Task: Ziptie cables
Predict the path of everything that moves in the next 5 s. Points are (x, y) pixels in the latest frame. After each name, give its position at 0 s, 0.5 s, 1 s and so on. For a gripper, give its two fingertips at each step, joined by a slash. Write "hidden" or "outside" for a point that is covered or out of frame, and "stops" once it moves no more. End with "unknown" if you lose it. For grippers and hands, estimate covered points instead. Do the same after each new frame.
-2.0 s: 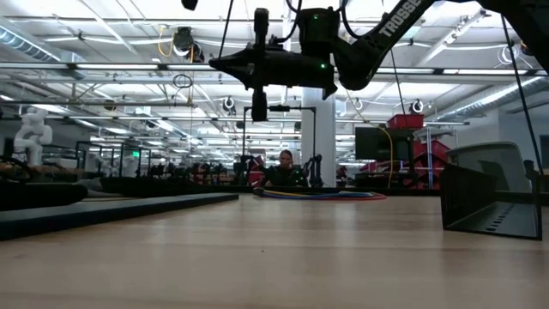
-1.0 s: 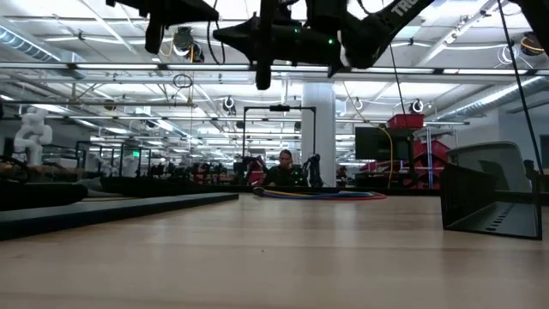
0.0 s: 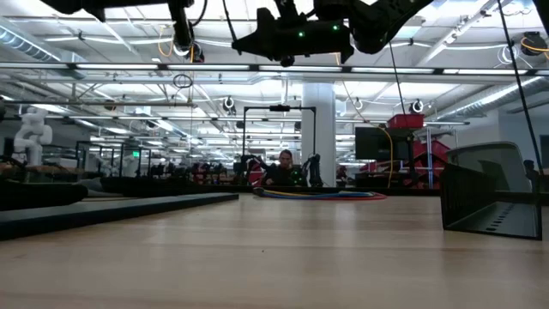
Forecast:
black zip tie: (226, 10) (229, 23) (232, 37) (234, 41) (236, 35) (235, 33) (235, 28) (235, 24) (235, 30) (235, 22) (237, 5)
robot's left gripper: outside (228, 3)/(228, 3) (218, 11)/(218, 11) outside outside outside outside outside (238, 4)/(238, 4) outside outside
robot's right gripper: (233, 44)/(233, 44) (246, 43)/(246, 43) (250, 46)/(250, 46) (235, 43)/(235, 43) (232, 44)/(232, 44) (237, 46)/(237, 46) (242, 31)/(242, 31) (235, 29)/(235, 29) (230, 29)/(230, 29) (237, 17)/(237, 17) outside

